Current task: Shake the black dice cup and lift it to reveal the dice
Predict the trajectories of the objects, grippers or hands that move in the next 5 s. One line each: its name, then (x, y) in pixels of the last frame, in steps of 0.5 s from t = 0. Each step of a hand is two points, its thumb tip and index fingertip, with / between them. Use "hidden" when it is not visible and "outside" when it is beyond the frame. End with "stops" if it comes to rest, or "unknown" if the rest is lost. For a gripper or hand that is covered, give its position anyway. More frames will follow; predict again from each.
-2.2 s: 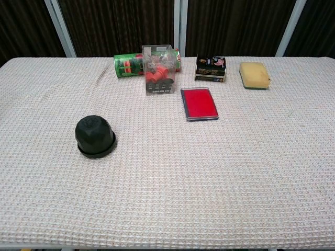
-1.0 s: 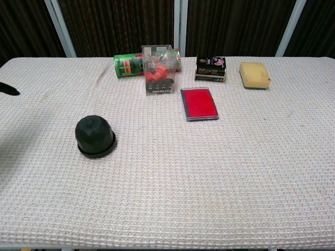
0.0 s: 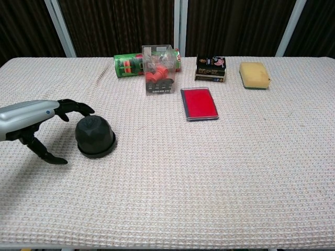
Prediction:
black dice cup: (94, 134) (94, 134) (95, 134) (96, 133) (95, 133) (97, 133) (97, 125) (97, 111) (94, 90) (95, 58) (97, 48)
black round dice tray: (97, 143) (97, 143) (97, 143) (98, 143) (98, 143) (98, 142) (99, 134) (99, 121) (98, 101) (99, 71) (101, 62)
silver and black robot hand: (66, 163)/(94, 112) (80, 164)/(106, 115) (87, 163)/(113, 115) (93, 161)/(116, 114) (95, 158)/(116, 113) (95, 157)/(116, 112) (96, 149)/(113, 110) (96, 136)/(112, 101) (95, 116)/(109, 81) (96, 86)/(109, 48) (100, 77)/(111, 37)

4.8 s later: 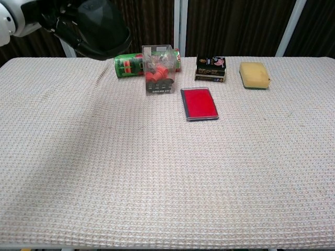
black dice cup: (103, 26) (97, 79) (121, 97) (120, 97) (72, 73) (132, 95) (111, 119) (117, 124) (117, 124) (117, 127) (118, 128)
black round dice tray: (106, 42) (101, 90) (123, 108) (123, 109) (75, 84) (134, 107) (113, 129) (119, 133) (119, 133) (119, 135) (120, 136)
silver and black robot hand: (105, 58)/(118, 15) (99, 105)/(110, 69) (119, 123)/(133, 85) (118, 125)/(132, 84) (75, 97)/(82, 62) (132, 125)/(143, 78) (112, 143)/(123, 106) (118, 146)/(126, 110) (118, 147)/(126, 111) (118, 149)/(127, 113) (118, 146)/(128, 109)

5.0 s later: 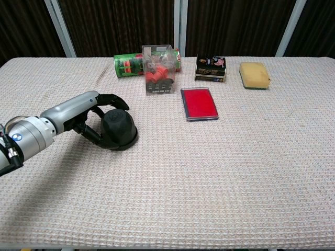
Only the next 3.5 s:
black dice cup: (118, 128) (119, 129) (118, 118) (104, 95) (74, 100) (48, 108) (34, 112) (32, 114)
silver and black robot hand: (118, 146)/(128, 109) (118, 144)/(127, 111) (117, 130)/(125, 100) (105, 106)/(111, 72) (83, 97)/(88, 45) (71, 71)/(69, 15) outside outside

